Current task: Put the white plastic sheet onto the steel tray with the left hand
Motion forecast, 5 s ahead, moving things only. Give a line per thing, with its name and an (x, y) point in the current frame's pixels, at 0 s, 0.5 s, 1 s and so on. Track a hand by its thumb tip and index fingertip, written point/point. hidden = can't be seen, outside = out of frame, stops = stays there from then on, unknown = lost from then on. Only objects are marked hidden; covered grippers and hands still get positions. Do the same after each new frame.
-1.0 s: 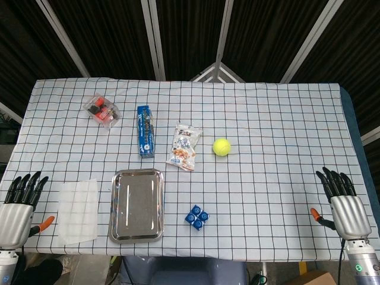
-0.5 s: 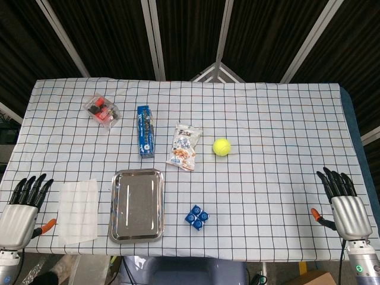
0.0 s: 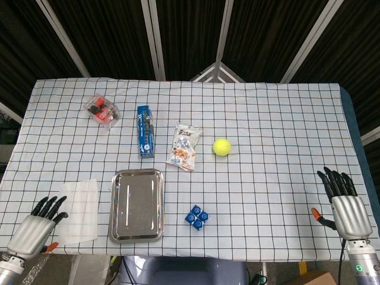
white plastic sheet: (78, 211) (78, 211) (78, 211) (79, 211) (79, 211) (79, 209) (80, 203) (81, 194) (120, 193) (137, 204) (134, 206)
left robot hand: (58, 244)/(67, 216) (53, 255)/(66, 230) (58, 236)/(68, 222) (67, 232)/(75, 221) (72, 231)/(79, 224) (76, 231)/(82, 226) (79, 222)/(84, 218) (81, 201)/(86, 195) (122, 203)/(128, 198) (130, 226)/(136, 221) (123, 230)/(129, 224)

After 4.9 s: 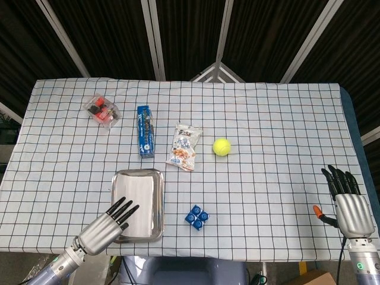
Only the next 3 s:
left robot hand: (122, 230)/(128, 225) (125, 229)/(132, 222) (112, 235)/(134, 215) (98, 241)/(122, 212) (107, 241)/(127, 220) (116, 242)/(135, 224) (121, 242)/(138, 224)

